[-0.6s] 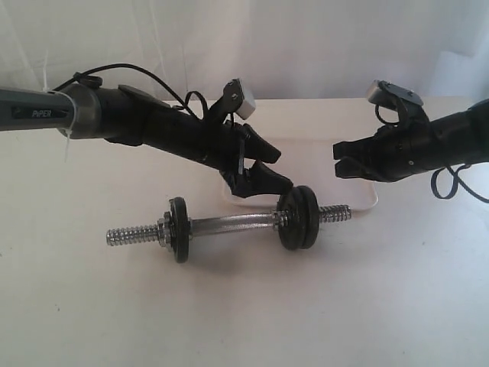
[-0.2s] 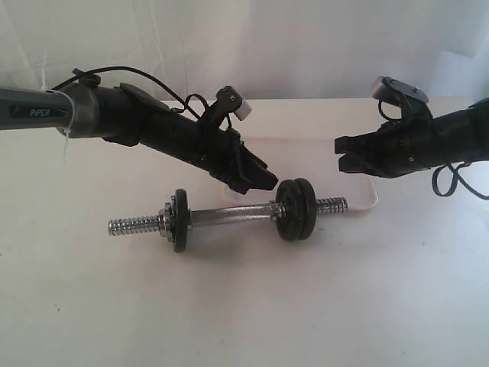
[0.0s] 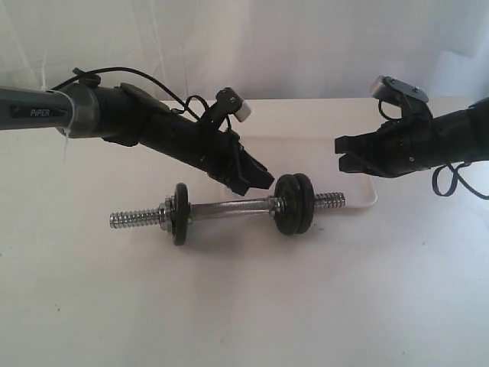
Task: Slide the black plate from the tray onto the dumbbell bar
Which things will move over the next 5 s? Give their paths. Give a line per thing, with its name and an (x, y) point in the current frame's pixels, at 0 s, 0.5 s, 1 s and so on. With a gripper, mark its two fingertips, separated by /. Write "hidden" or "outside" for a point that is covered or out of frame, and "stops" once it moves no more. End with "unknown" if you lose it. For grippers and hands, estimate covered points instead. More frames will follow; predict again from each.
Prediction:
robot's left gripper: (266, 176)/(276, 186) (254, 170)/(256, 171) (188, 160)/(190, 160) (67, 179)/(70, 180) outside outside outside outside stops
robot's right gripper: (341, 168)/(341, 168) (341, 167)/(341, 167) (368, 150)/(368, 150) (422, 182)/(423, 182) (453, 171)/(453, 171) (479, 156)/(479, 156) outside outside stops

